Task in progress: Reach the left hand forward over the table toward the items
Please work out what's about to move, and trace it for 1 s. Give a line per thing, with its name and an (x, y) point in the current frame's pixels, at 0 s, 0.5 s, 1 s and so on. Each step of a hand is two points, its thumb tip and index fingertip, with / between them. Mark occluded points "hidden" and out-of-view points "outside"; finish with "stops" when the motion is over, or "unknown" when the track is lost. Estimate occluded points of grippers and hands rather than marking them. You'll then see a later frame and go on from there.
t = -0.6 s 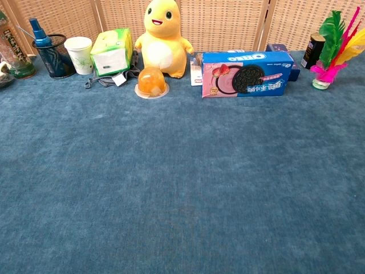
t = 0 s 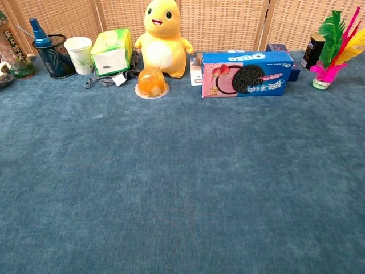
five-fingered robot hand: outside (71, 93)/(129, 56) (116, 124)/(191, 94)

